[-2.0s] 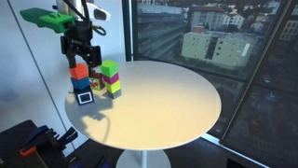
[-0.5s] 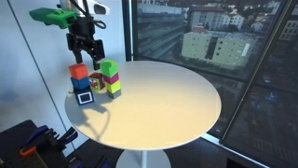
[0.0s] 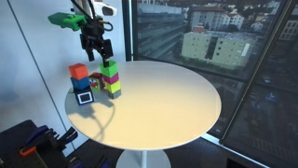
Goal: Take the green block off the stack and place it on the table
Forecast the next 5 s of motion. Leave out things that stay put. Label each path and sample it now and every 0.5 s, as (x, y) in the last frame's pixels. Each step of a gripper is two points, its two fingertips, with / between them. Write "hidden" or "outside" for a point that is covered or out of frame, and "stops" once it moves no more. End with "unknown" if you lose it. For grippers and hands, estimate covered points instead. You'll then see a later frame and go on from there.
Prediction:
green block: (109, 68) (109, 68) (109, 68) (109, 68) (109, 68) (109, 69) (109, 68) (111, 68) (117, 69) (122, 74) (126, 84)
gripper: (106, 67)/(92, 62) (111, 66)/(98, 61) (112, 66)/(100, 61) (113, 66)/(101, 61) (114, 68)/(102, 63) (113, 70)/(106, 67) (112, 69)/(106, 66) (114, 68)/(108, 65) (120, 70)/(114, 66) (125, 74)/(118, 70) (129, 85)/(122, 81)

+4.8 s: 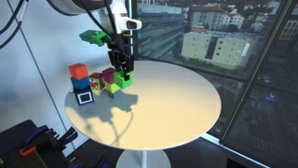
green block: (124, 80) (129, 90) (131, 96) (133, 100) (133, 101) (133, 103) (134, 104) (136, 106) stops
gripper: (127, 81)/(120, 77) (132, 90)/(125, 87) (135, 98)/(128, 95) (138, 100)/(130, 97) (137, 100)/(130, 98) (136, 103)/(129, 100) (136, 105)/(129, 102) (140, 106)/(133, 103) (142, 107)/(135, 104) (143, 107)/(131, 102) (140, 106)/(126, 101)

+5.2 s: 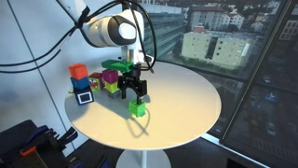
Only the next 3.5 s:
gripper: (139, 104)/(125, 99) (135, 97)/(121, 92) (130, 84)/(116, 79) (126, 73)/(112, 69) (117, 68)/(102, 64) (110, 65)/(95, 61) (106, 60)/(90, 56) (104, 56)/(89, 52)

